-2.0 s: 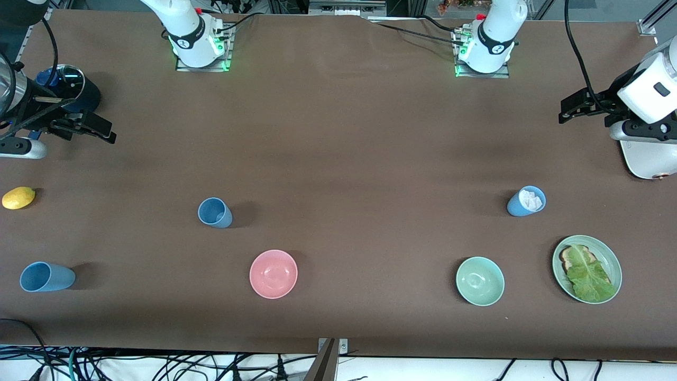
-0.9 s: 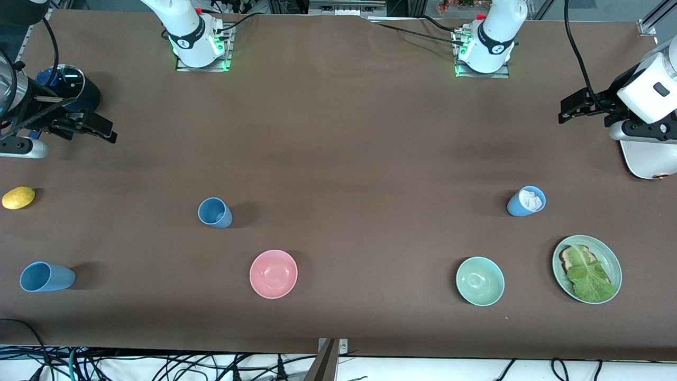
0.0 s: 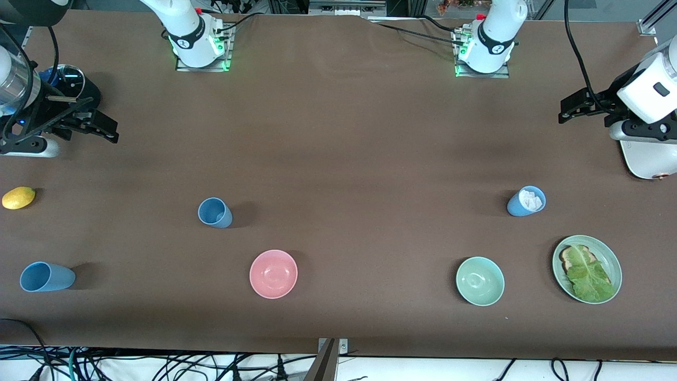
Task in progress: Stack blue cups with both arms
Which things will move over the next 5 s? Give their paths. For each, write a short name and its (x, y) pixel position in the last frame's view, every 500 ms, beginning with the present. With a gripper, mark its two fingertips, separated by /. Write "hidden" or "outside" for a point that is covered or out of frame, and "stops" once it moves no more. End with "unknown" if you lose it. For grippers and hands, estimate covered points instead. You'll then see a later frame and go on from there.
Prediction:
robot's left gripper: (561, 118)/(604, 122) (561, 118)/(603, 122) (561, 119)/(603, 122) (560, 119)/(602, 122) (566, 118)/(609, 122) (594, 123)/(636, 126) (586, 142)/(624, 146) (562, 160)/(597, 163) (552, 169)/(584, 173) (542, 176)/(572, 180) (534, 186)/(563, 190)

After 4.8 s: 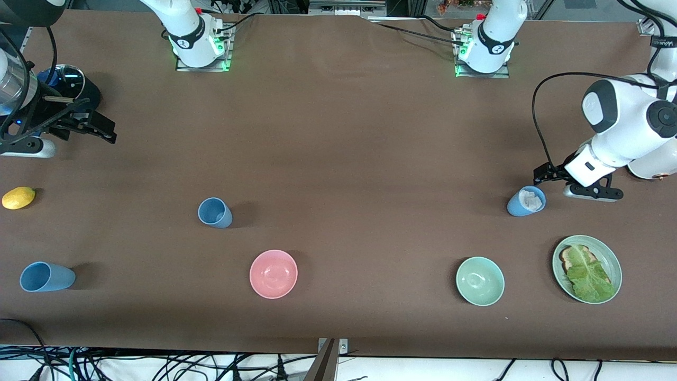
blue cup with white paper: (527, 201) (527, 201) (527, 201) (527, 201) (529, 199) (543, 190) (516, 186) (454, 174) (389, 154) (349, 155) (338, 180)
robot's left gripper: (536, 183)/(566, 186) (530, 194)/(558, 197) (528, 200)/(551, 202) (537, 202)/(539, 203) (539, 202)/(541, 202) (558, 192)/(560, 192) (532, 189)/(534, 189) (466, 175)/(468, 174) (396, 149)/(398, 149) (359, 150)/(361, 149) (348, 174)/(350, 173)

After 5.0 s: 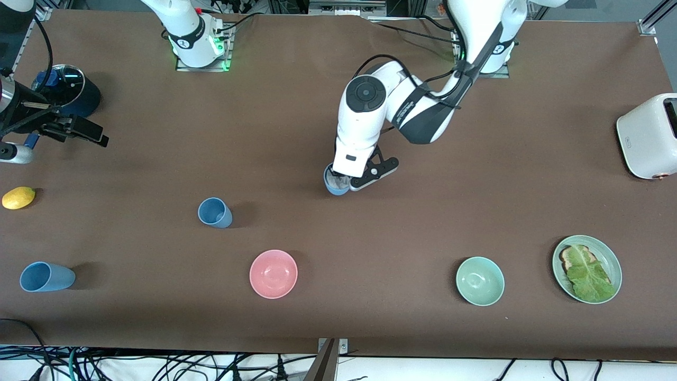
blue cup with white paper: (338, 180) (338, 191) (337, 199) stops
robot's left gripper: (348, 173)/(350, 172) (348, 186)/(349, 185) (347, 194)/(348, 193) (346, 196)/(348, 195) (339, 202)/(356, 194) (335, 205)/(360, 192) (335, 201)/(364, 190) (358, 184)/(391, 175) (425, 174)/(463, 169) (508, 174)/(548, 172) (561, 167)/(603, 161)
robot's right gripper: (67, 138)/(105, 143) (74, 140)/(112, 144) (77, 142)/(118, 143) (80, 142)/(120, 143) (88, 147)/(129, 146) (110, 168)/(148, 166) (125, 184)/(161, 182) (154, 205)/(187, 203) (170, 212)/(200, 210) (180, 214)/(209, 211) (187, 214)/(215, 211)

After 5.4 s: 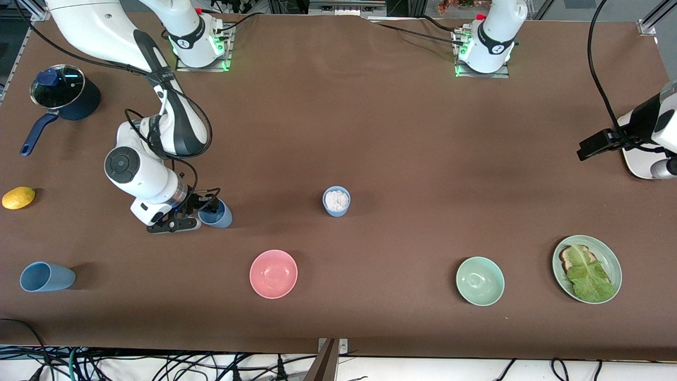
empty blue cup: (215, 213) (214, 212) (217, 208) (246, 194) (295, 183) (323, 182) (330, 184) (331, 187) (335, 193) stops
robot's left gripper: (581, 155)/(623, 146) (591, 142)/(639, 145) (587, 108)/(635, 112) (583, 93)/(630, 97) (578, 97)/(623, 99) (575, 101)/(619, 102) (573, 99)/(617, 100) stops
robot's right gripper: (191, 213)/(213, 210) (201, 212)/(204, 212) (199, 212)/(200, 212) (230, 194)/(232, 194) (286, 177)/(287, 177) (310, 179)/(312, 179) (315, 183)/(317, 183) (315, 186)/(317, 187) (320, 188)/(321, 189) (319, 190)/(321, 191) (310, 190)/(328, 193)

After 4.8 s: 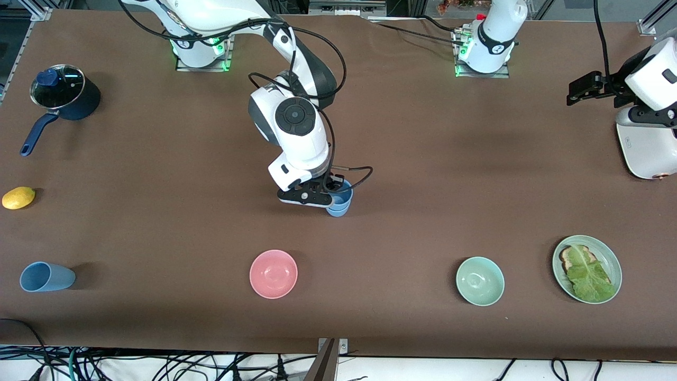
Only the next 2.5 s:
robot's right gripper: (316, 191)/(324, 192) (284, 187)/(316, 192) (182, 169)/(221, 170) (106, 136)/(147, 136) (89, 123)/(132, 122) (87, 122)/(131, 120)

